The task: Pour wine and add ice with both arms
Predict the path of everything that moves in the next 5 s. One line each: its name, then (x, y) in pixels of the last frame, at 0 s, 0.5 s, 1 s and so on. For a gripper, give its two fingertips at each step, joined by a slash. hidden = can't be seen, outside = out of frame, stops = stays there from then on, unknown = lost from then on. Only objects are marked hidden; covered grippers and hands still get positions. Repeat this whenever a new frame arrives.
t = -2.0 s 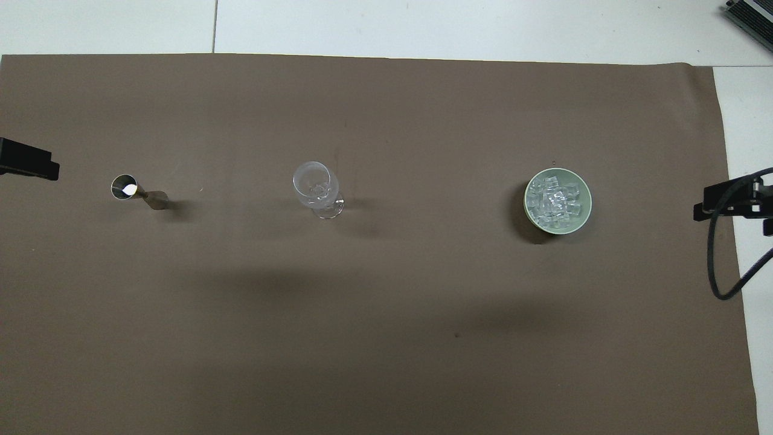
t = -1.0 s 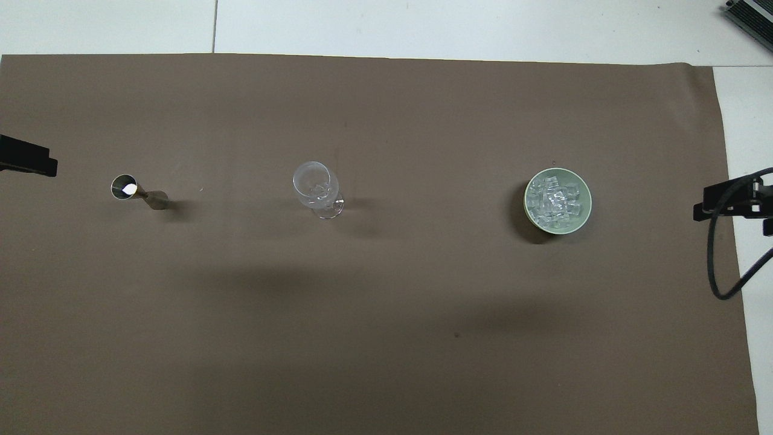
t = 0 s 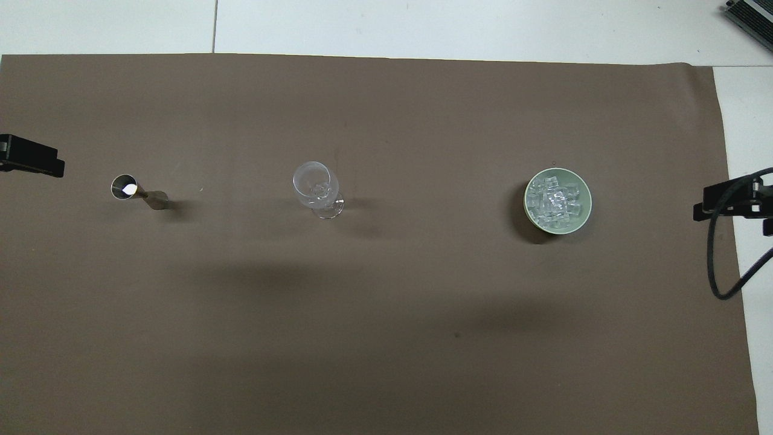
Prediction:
robot's left gripper: (60, 170)/outside (56, 172)/outside (21, 180)/outside (32, 185)/(14, 152) (50, 205)/(46, 166) (103, 218)/(107, 179) (126, 217)/(131, 178) (137, 213)/(138, 176) (145, 209)/(145, 181) (150, 211)/(150, 184) (151, 207)/(151, 186)
robot's right gripper: (764, 227)/(698, 213) (764, 227)/(698, 213) (764, 227)/(698, 213) (764, 227)/(698, 213) (764, 227)/(698, 213) (766, 207)/(701, 193) outside/(715, 191) outside/(716, 188) outside/(710, 188) stops

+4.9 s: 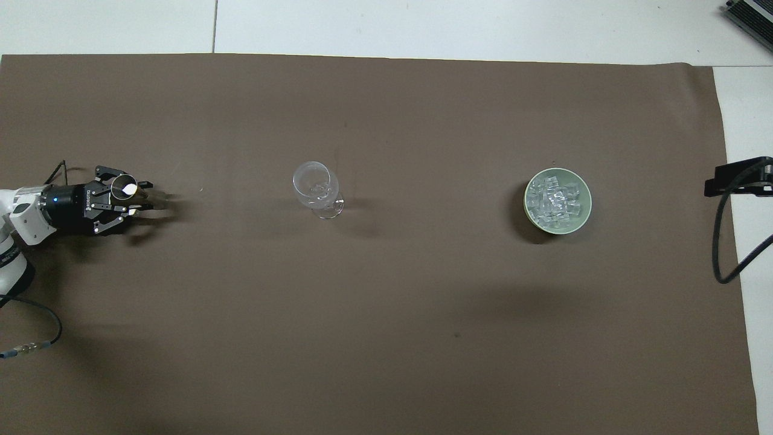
metal jigger: (139, 193) (139, 195) (135, 185) (127, 161) (165, 150) (203, 145) (232, 150) (242, 157) (254, 161) (261, 166) (264, 168)
robot's left gripper: (151, 208)/(151, 185) (152, 202)/(152, 191) (152, 192)/(151, 181) (143, 171)/(144, 159) (175, 159)/(175, 146) (217, 157)/(218, 145) (245, 160)/(246, 148) (252, 170)/(253, 158) (261, 174)/(261, 163) (267, 177)/(267, 165) (270, 178)/(270, 167)

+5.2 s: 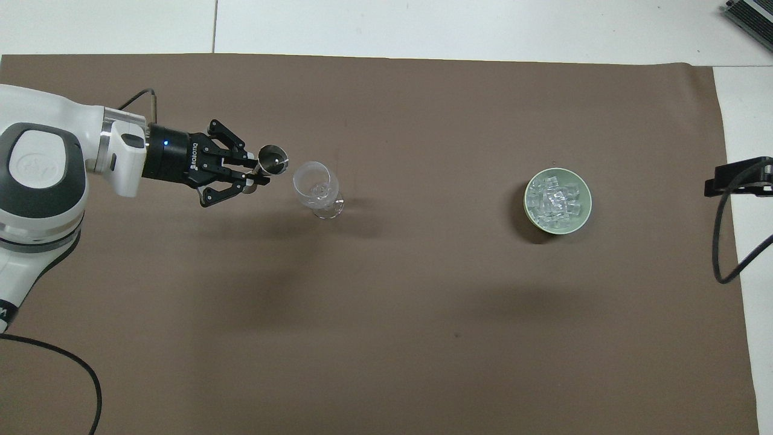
metal jigger: (265, 168) (271, 172) (273, 174) stops

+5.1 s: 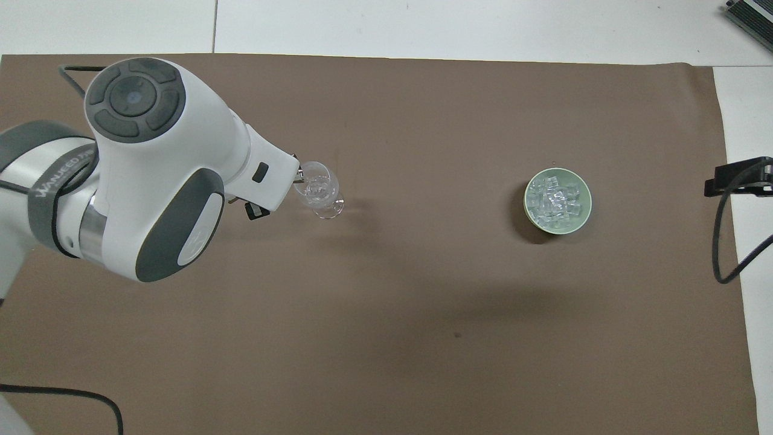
metal jigger: (277, 176) (281, 179) (279, 176) (263, 165) (232, 154) (179, 139) (131, 156) (109, 185) (107, 202) (120, 208) (122, 210)
robot's left gripper: (266, 188)/(262, 177) (271, 193)/(267, 181) (261, 189)/(257, 177) (254, 180)/(248, 168) (239, 169)/(233, 159) (186, 146)/(184, 136) (143, 168)/(144, 159) (113, 199)/(114, 189) (126, 211)/(127, 202) (135, 215)/(135, 206) (137, 217)/(138, 207)
robot's right gripper: outside/(710, 188) outside/(710, 188) outside/(710, 188) outside/(710, 188) outside/(710, 188) (769, 197)/(703, 188) (766, 197)/(700, 188) (768, 204)/(702, 195) (768, 204)/(702, 195) (764, 202)/(698, 193) (666, 178)/(609, 178)

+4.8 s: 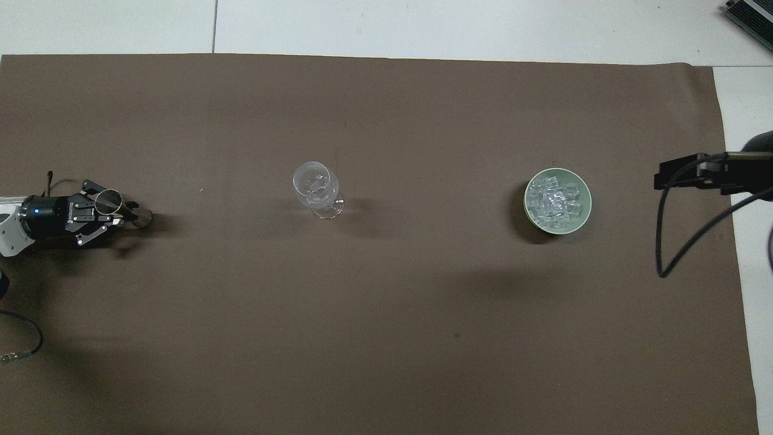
robot's left gripper: (137, 216)/(138, 207) (139, 217)/(139, 208) (134, 222)/(135, 202) (102, 225)/(103, 193) (54, 231)/(57, 196) (69, 198)/(75, 161) (123, 180)/(113, 147) (102, 168)/(58, 149) (81, 173)/(15, 172) (72, 177)/(3, 179) (69, 178)/outside
robot's right gripper: (712, 185)/(650, 181) (629, 174)/(580, 183) (596, 197)/(553, 207) (582, 201)/(549, 209) (578, 197)/(550, 204) (573, 196)/(547, 202) (567, 198)/(549, 202) (560, 199)/(550, 201) (562, 194)/(552, 197) (581, 185)/(570, 186) (585, 183)/(572, 183)

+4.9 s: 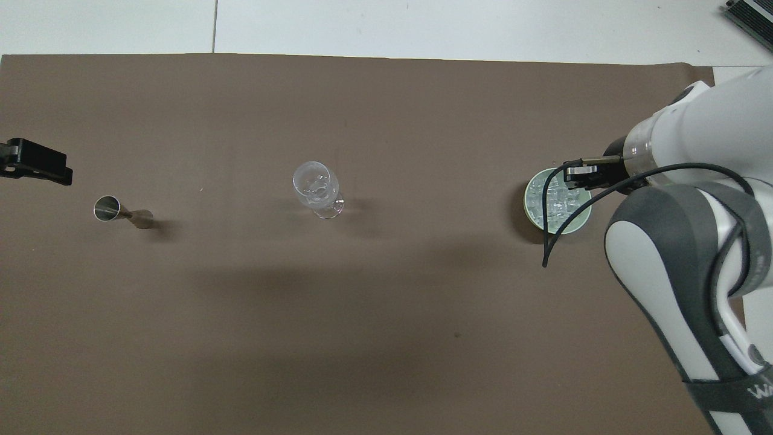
robot's left gripper: (68, 178)/outside (73, 177)/(4, 178) (80, 176)/(11, 176) (76, 174)/(7, 172) (79, 168)/(10, 166) (77, 168)/(8, 166) (71, 168)/(1, 166) stops
robot's right gripper: (584, 183)/(571, 183) (527, 183)/(514, 181) (415, 190)/(402, 186) (357, 190)/(345, 185) (325, 172)/(313, 166) (316, 181)/(304, 176) (313, 181)/(302, 176) (318, 182)/(297, 174) (322, 182)/(289, 168) (346, 145)/(293, 123) (459, 99)/(406, 78)

